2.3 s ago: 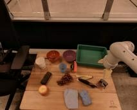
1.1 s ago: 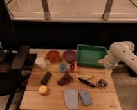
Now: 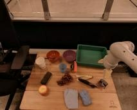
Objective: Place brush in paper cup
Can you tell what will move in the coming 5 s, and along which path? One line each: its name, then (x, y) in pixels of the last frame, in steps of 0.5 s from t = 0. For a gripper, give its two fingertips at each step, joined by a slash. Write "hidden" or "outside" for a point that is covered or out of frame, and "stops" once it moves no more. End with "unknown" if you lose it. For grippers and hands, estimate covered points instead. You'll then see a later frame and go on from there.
black-handled dish brush: (94, 83) (94, 83) (94, 83) (94, 83) (94, 83) (94, 83) (95, 83) (96, 80) (97, 76) (93, 71) (79, 68)
banana peel: (84, 77) (84, 77) (84, 77) (84, 77) (84, 77) (84, 77) (85, 76) (86, 76) stops
robot's right gripper: (104, 79)/(98, 64) (102, 82)/(97, 68) (98, 87)/(93, 73) (97, 89)/(93, 76) (97, 89)/(93, 76) (98, 93)/(94, 80) (97, 89)/(95, 84) (97, 86)/(96, 83) (100, 81)/(99, 77) (95, 75)/(95, 71) (82, 72)/(81, 68)

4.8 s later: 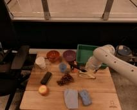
black-handled dish brush: (85, 68) (78, 68) (78, 68) (68, 61) (55, 61) (52, 62) (49, 64) (45, 64) (40, 65) (39, 65) (39, 65)
robot's right gripper: (87, 73)/(86, 69) (82, 72)/(81, 68) (82, 71)/(80, 68) (74, 64)/(72, 61) (61, 62)/(58, 59) (55, 63)/(51, 61) (55, 62)/(51, 61) (51, 61)/(47, 60) (45, 61)/(41, 61) (44, 62)/(40, 61) (44, 62)/(40, 61)

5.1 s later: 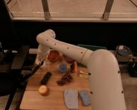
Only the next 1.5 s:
black-handled dish brush: (39, 65) (38, 66) (37, 67) (37, 68)
robot's right gripper: (43, 62)/(39, 62) (42, 62)/(38, 63) (40, 64)/(36, 64) (41, 65)/(35, 66)

